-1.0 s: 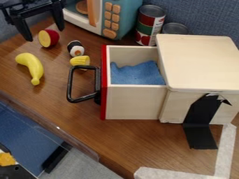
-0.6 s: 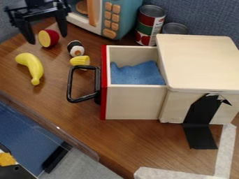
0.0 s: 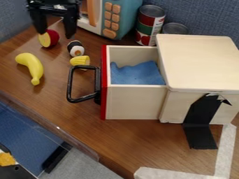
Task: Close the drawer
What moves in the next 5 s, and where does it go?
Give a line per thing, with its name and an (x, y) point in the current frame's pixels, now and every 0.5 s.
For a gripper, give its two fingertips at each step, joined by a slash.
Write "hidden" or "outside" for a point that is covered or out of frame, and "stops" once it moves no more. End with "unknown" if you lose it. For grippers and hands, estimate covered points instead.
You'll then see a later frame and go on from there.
wooden drawer with red front and black handle: (131, 82) (131, 82) (131, 82) (131, 82) (131, 82) (131, 82) (131, 82) (144, 82) (160, 83) (175, 83) (188, 83)
black robot gripper: (42, 34)/(69, 38) (52, 40)/(67, 55) (45, 46)/(49, 65) (45, 58)/(45, 80) (48, 68)/(46, 91) (52, 71)/(50, 95) (59, 74)/(58, 98) (72, 76)/(71, 100) (87, 78)/(87, 103) (101, 79)/(103, 102) (114, 82)/(117, 103)

